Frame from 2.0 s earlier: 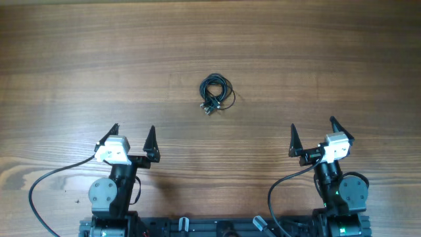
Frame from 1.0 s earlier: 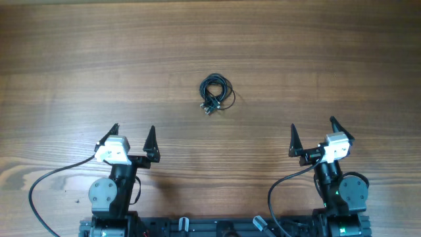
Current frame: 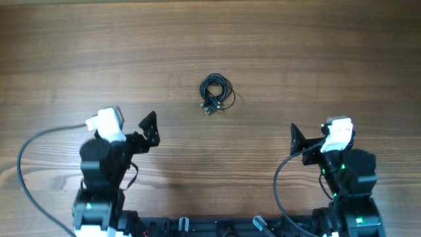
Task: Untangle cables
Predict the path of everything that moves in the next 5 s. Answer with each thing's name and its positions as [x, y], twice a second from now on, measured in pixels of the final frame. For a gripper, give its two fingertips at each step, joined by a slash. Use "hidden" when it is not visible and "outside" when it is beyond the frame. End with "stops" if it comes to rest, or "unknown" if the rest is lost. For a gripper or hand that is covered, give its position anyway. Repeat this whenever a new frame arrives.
thick black cable: [214, 93] [214, 93] [214, 93] [214, 93] [212, 98] [222, 112] [236, 118] [246, 121] [248, 127] [256, 130] [251, 133]
thin black cable: [216, 93] [216, 93] [216, 93] [216, 93] [214, 98] [224, 114] [236, 120] [244, 124] [244, 129] [252, 134] [249, 136]
long thin black cable: [218, 94] [218, 94] [218, 94] [218, 94] [216, 99] [225, 115] [235, 122] [238, 126] [231, 130] [245, 138] [243, 136]
robot's left gripper: [122, 117]/[153, 113] [134, 121]/[162, 112] [174, 68]/[197, 67] [194, 90]/[208, 91] [204, 92]/[204, 92] [215, 111]/[216, 111] [229, 111]/[229, 111] [239, 111]/[239, 111] [219, 116]/[219, 116] [212, 116]/[222, 113] [233, 110]/[249, 115]
robot's right gripper: [292, 125]/[327, 121] [282, 125]/[314, 119] [279, 122]/[309, 119] [278, 122]/[307, 120] [278, 122]/[307, 121] [273, 122]/[300, 121] [269, 116]/[295, 114] [259, 114]/[265, 114] [262, 118]/[263, 118] [261, 122]/[261, 122] [251, 127]/[251, 125]

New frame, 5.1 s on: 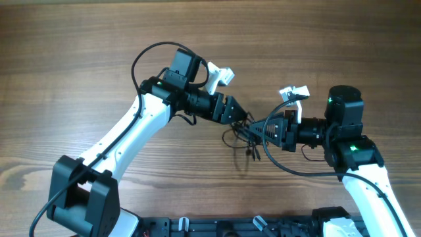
thick black cable: [251, 134] [259, 130] [261, 131] [262, 132] [237, 130] [208, 128] [156, 72] [210, 125] [218, 123] [225, 121] [225, 120]
thin black cable: [248, 136] [254, 131] [256, 132] [258, 133] [236, 131] [206, 129] [157, 72] [211, 128] [218, 126] [224, 125] [223, 123]
long thin black cable: [243, 136] [250, 131] [251, 132] [253, 132] [234, 129] [202, 127] [159, 70] [211, 116] [217, 115] [223, 114] [220, 112]
robot's left gripper: [232, 113]/[247, 117] [223, 123]/[234, 124] [224, 116]/[240, 116] [221, 115]/[240, 115] [219, 114]/[239, 115] [231, 116]/[233, 116] [178, 69]/[179, 69] [221, 75]/[221, 75] [222, 68]/[222, 68] [242, 73]/[242, 73] [187, 90]/[187, 90]
robot's right gripper: [250, 127]/[251, 126] [279, 123]/[280, 123] [285, 130]/[297, 139] [279, 133]/[279, 133] [244, 123]/[244, 123] [226, 127]/[228, 127] [236, 123]/[254, 126] [234, 129]/[234, 129] [231, 120]/[244, 120] [230, 122]/[234, 122] [250, 136]/[251, 136]

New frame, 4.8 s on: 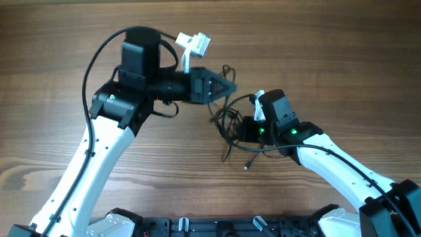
thick black cable: [229, 120] [218, 121] [218, 121] [227, 125] [229, 134] [226, 134] [220, 130] [219, 131] [219, 131] [219, 132] [213, 133]
thin black cable: [228, 124] [216, 122] [214, 121] [222, 123] [218, 122] [216, 122] [214, 122] stops
long thin black cable: [226, 113] [211, 109] [209, 113] [216, 120] [209, 113] [203, 125] [201, 126] stops
robot's left gripper: [234, 88]/[234, 88] [158, 88]/[182, 80] [195, 121]/[217, 123] [207, 120]/[215, 123] [181, 109]/[181, 109] [145, 80]/[152, 77] [197, 121]/[218, 102] [210, 139]/[230, 119] [215, 146]/[225, 135] [226, 140]/[226, 140] [176, 108]/[176, 108]
robot's right gripper: [237, 129]/[237, 129] [223, 123]/[223, 123] [217, 112]/[217, 112] [214, 106]/[214, 106] [255, 150]/[255, 150] [253, 142]/[253, 142] [233, 126]/[234, 127] [233, 126]/[234, 127] [233, 126]/[234, 127] [234, 127]/[234, 127] [243, 142]/[244, 142]

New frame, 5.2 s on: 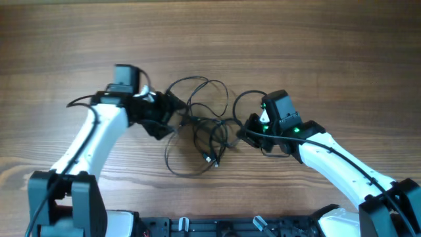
thick black cable: [209, 134] [208, 131] [208, 129] [208, 128] [208, 126] [208, 123] [206, 129] [201, 127] [201, 126] [209, 125] [223, 126]
thin black cable: [209, 122] [205, 123] [205, 122] [205, 122] [205, 121] [206, 119] [209, 119] [207, 119] [208, 120] [220, 120] [240, 120]
long thin black cable: [197, 127] [193, 129] [193, 128] [194, 128] [195, 127] [198, 129] [200, 130] [198, 130] [199, 131] [209, 128] [224, 121]
robot's left gripper: [175, 128]/[189, 107] [203, 142]/[218, 131] [201, 138]/[201, 138] [187, 135]/[204, 122] [202, 132]/[215, 122] [207, 135]/[214, 130] [162, 126]/[180, 112] [147, 126]/[166, 111] [160, 122]/[182, 109] [161, 130]/[182, 117] [172, 130]/[193, 119]
robot's right gripper: [237, 133]/[237, 134] [217, 123]/[217, 124] [217, 126]/[217, 126] [206, 118]/[206, 118] [210, 120]/[210, 120] [241, 140]/[244, 142] [241, 128]/[247, 128] [215, 128]/[222, 126] [198, 129]/[198, 129] [228, 77]/[229, 77] [325, 103]/[325, 103]

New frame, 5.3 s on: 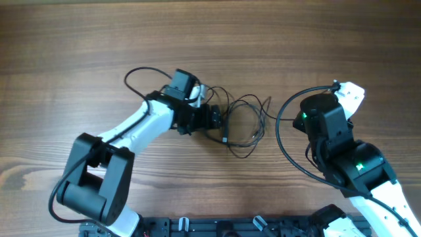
thick black cable: [232, 126] [227, 123] [195, 126] [187, 125] [184, 123] [182, 122] [182, 122] [182, 122] [184, 120] [222, 123] [222, 123]
thin black cable: [251, 120] [255, 120] [256, 124] [253, 126] [315, 125] [343, 123] [348, 120] [406, 115] [394, 134] stops
long thin black cable: [234, 117] [226, 115] [208, 115] [202, 115] [199, 116] [197, 117] [197, 117] [197, 117] [199, 117] [225, 111] [220, 110]
robot's left gripper: [201, 127]/[224, 123] [193, 127]/[197, 127] [160, 129]/[160, 129] [160, 129]/[160, 129] [144, 131]/[144, 131] [146, 131]/[146, 131] [146, 132]/[147, 131] [147, 133]/[148, 133] [150, 129]/[150, 129] [190, 122]/[198, 120] [167, 118]/[178, 113]
robot's right gripper: [317, 105]/[317, 105] [309, 107]/[314, 110] [218, 130]/[227, 129] [229, 134]/[229, 134] [347, 100]/[348, 100] [338, 123]/[354, 131] [332, 127]/[333, 127] outside [394, 77]/[415, 106] [283, 103]/[311, 111] [249, 139]/[262, 142]

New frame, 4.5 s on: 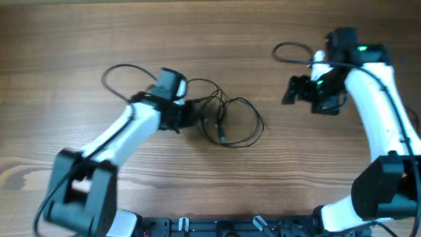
thick black cable: [222, 123] [222, 123] [222, 123] [225, 124] [204, 123] [183, 118] [180, 113] [181, 112] [180, 112] [181, 112] [185, 111]
long thin black cable: [225, 111] [220, 110] [218, 106] [224, 84] [259, 97] [293, 108] [300, 116] [300, 122] [300, 123] [304, 120] [313, 106]
robot's left gripper: [190, 122]/[198, 120] [167, 118]/[178, 113] [166, 117]/[179, 112] [177, 121]/[197, 114] [195, 126]/[195, 126] [136, 131]/[136, 131] [140, 132]/[140, 132] stops
robot's right gripper: [283, 103]/[311, 111] [249, 139]/[262, 142] [244, 130]/[244, 130] [237, 69]/[237, 69] [256, 75]/[257, 75] [400, 105]/[400, 105] outside [376, 87]/[391, 115] [252, 92]/[279, 90] [227, 118]/[243, 98] [255, 87]/[255, 87]

